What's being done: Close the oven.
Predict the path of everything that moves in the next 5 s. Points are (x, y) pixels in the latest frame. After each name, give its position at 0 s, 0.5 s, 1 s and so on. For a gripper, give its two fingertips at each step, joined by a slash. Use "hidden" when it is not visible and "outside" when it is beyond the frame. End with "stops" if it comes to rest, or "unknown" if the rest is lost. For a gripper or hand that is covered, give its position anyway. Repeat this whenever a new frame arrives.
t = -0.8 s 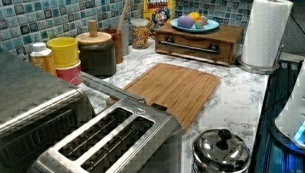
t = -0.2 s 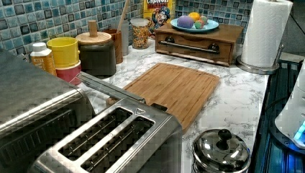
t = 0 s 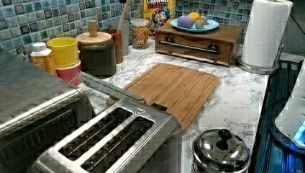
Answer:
toaster oven door with handle: (97, 99) (97, 99) (97, 99) (97, 99) (97, 99) (97, 99) (97, 99) (97, 99) (96, 98) (88, 89) (75, 85)
black robot gripper: (121, 2)/(124, 3) (125, 31)/(128, 32) (130, 54)/(132, 56) (132, 74)/(135, 76) (125, 82)/(128, 84) (117, 88)/(121, 90) (112, 90)/(115, 92) (113, 92)/(117, 94) (112, 91)/(116, 93) (97, 75)/(101, 77) (74, 69)/(78, 71)

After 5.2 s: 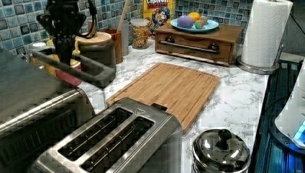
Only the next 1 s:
toaster oven door with handle: (70, 84) (63, 85) (61, 85)
black robot gripper: (64, 68)/(68, 69) (58, 70)/(62, 70) (69, 53)/(73, 53)

